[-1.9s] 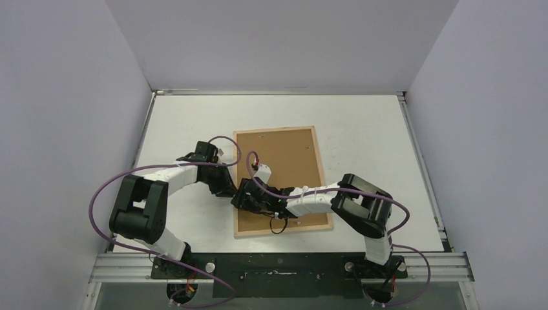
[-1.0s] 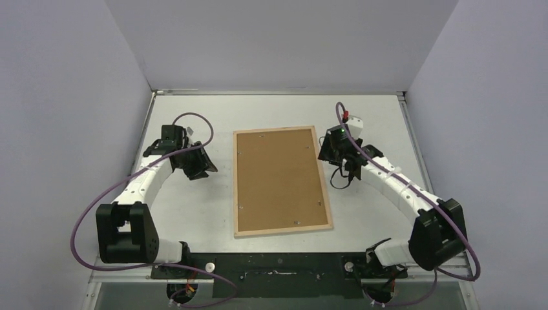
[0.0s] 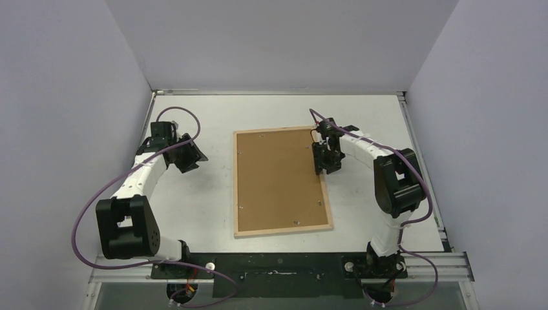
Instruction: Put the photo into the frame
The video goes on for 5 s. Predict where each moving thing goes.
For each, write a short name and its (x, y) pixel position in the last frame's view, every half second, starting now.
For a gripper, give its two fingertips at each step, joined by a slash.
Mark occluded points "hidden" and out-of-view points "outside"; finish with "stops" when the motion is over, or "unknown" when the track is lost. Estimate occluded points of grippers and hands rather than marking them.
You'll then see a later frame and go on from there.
wooden picture frame with brown backing: (279, 179) (279, 179) (282, 178) (286, 170) (274, 163) (266, 165) (266, 165) (266, 165) (269, 164) (280, 171) (285, 173)
robot's left gripper: (200, 165)/(206, 159) (201, 165)/(208, 159) (202, 166)/(209, 160) (206, 173)/(213, 168) (212, 183)/(219, 177) (212, 199)/(221, 191) (215, 193)/(222, 187) (216, 192)/(223, 186) (218, 190)/(225, 184) (224, 181)/(231, 176) (227, 178)/(236, 172)
robot's right gripper: (318, 173)/(326, 173) (320, 174)/(323, 174) (324, 175)/(326, 175) (329, 174)/(332, 175) (305, 181)/(307, 183) (293, 184)/(299, 189) (310, 135)/(329, 145) (308, 132)/(327, 135) (305, 139)/(322, 142) (323, 165)/(343, 169) (326, 153)/(347, 157)

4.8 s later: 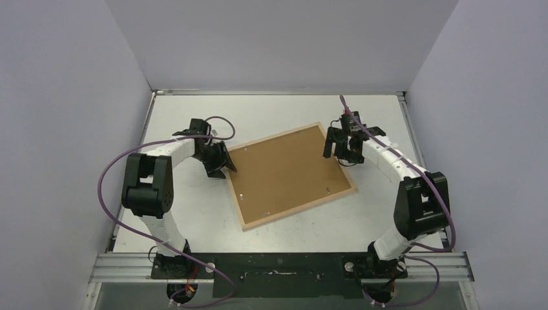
robot's left gripper: (227, 177)/(236, 171) (227, 180)/(231, 177) (228, 185)/(230, 183) (229, 186)/(230, 185) (230, 186)/(231, 185) (230, 186)/(231, 185) (230, 185)/(231, 185) (231, 185)/(232, 185) (228, 182)/(229, 181) (221, 177)/(225, 174) (221, 176)/(225, 172)
robot's right gripper: (327, 157)/(348, 161) (283, 165)/(297, 165) (246, 193)/(250, 193) (237, 192)/(243, 192) (236, 195)/(241, 195) (233, 196)/(239, 196) (230, 197)/(236, 197) (231, 198)/(238, 197) (242, 180)/(253, 179) (324, 139)/(338, 141) (333, 153)/(345, 153)

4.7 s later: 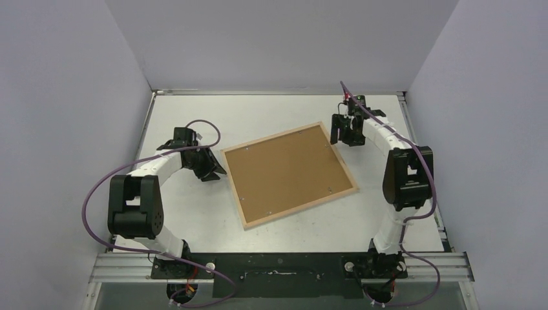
wooden picture frame with brown backing: (286, 173) (286, 173) (286, 173) (286, 173) (287, 172) (288, 165) (289, 159) (289, 159) (285, 163) (280, 166) (277, 169)
robot's left gripper: (221, 177)/(225, 174) (221, 176)/(226, 172) (221, 177)/(226, 173) (219, 178)/(225, 174) (213, 181)/(220, 176) (214, 188)/(221, 182) (223, 191)/(226, 188) (229, 196)/(231, 194) (235, 190)/(236, 189) (227, 175)/(228, 174) (217, 170)/(218, 168)
robot's right gripper: (332, 143)/(348, 145) (335, 157)/(345, 156) (337, 160)/(343, 160) (339, 162)/(342, 162) (341, 171)/(344, 172) (342, 175)/(345, 177) (336, 149)/(351, 157) (319, 128)/(331, 132) (317, 124)/(329, 127) (324, 144)/(336, 149) (317, 137)/(331, 141)

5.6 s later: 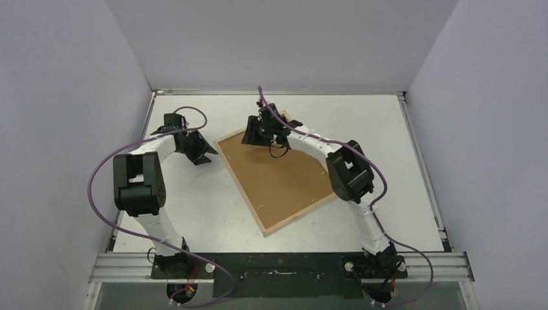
robot's left gripper: (212, 160)/(217, 154) (216, 153)/(219, 149) (217, 152)/(219, 150) (218, 152)/(219, 150) (218, 152)/(219, 150) (218, 152)/(219, 150) (217, 153)/(219, 150) (211, 155)/(218, 149) (221, 179)/(231, 170) (227, 182)/(238, 173) (234, 179)/(240, 173)
robot's right gripper: (243, 141)/(250, 142) (232, 148)/(235, 149) (226, 154)/(230, 155) (224, 155)/(228, 156) (223, 156)/(227, 156) (222, 158)/(226, 157) (220, 157)/(228, 154) (254, 136)/(265, 136) (287, 135)/(301, 135) (320, 149)/(336, 152) (313, 161)/(328, 165)

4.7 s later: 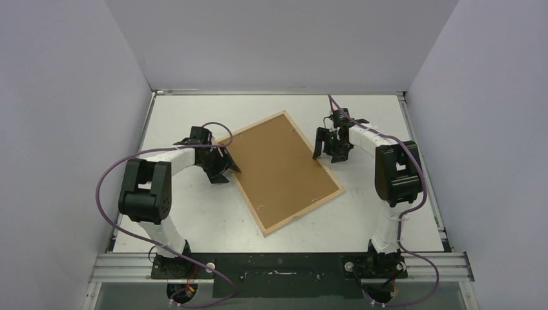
robot's left gripper: (230, 180)/(240, 172) (236, 176)/(239, 173) (239, 156)/(242, 153) (233, 157)/(240, 151) (232, 183)/(236, 180) stops
robot's right gripper: (315, 158)/(331, 161) (314, 166)/(328, 170) (308, 186)/(323, 188) (308, 167)/(324, 167) (253, 176)/(261, 175) (238, 183)/(242, 183) (236, 184)/(240, 183) (236, 187)/(239, 186) (234, 190)/(238, 189) stops

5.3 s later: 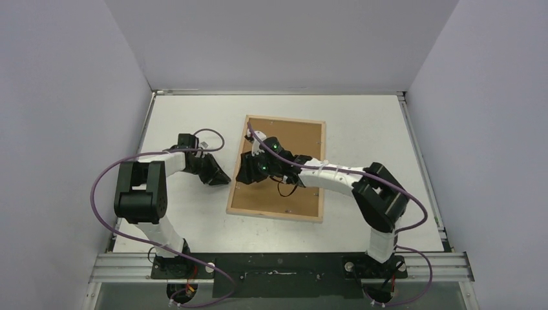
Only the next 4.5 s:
robot's left gripper: (229, 182)/(230, 181) (222, 177)/(224, 175) (222, 182)/(227, 178) (226, 188)/(231, 183) (226, 194)/(232, 190) stops
robot's right gripper: (238, 177)/(244, 175) (314, 145)/(328, 147) (321, 163)/(333, 165) (301, 177)/(310, 176) (289, 204)/(293, 203) (283, 207)/(287, 206) (282, 210)/(284, 209) (282, 212)/(285, 211) (280, 209)/(283, 207) (279, 209)/(283, 207)

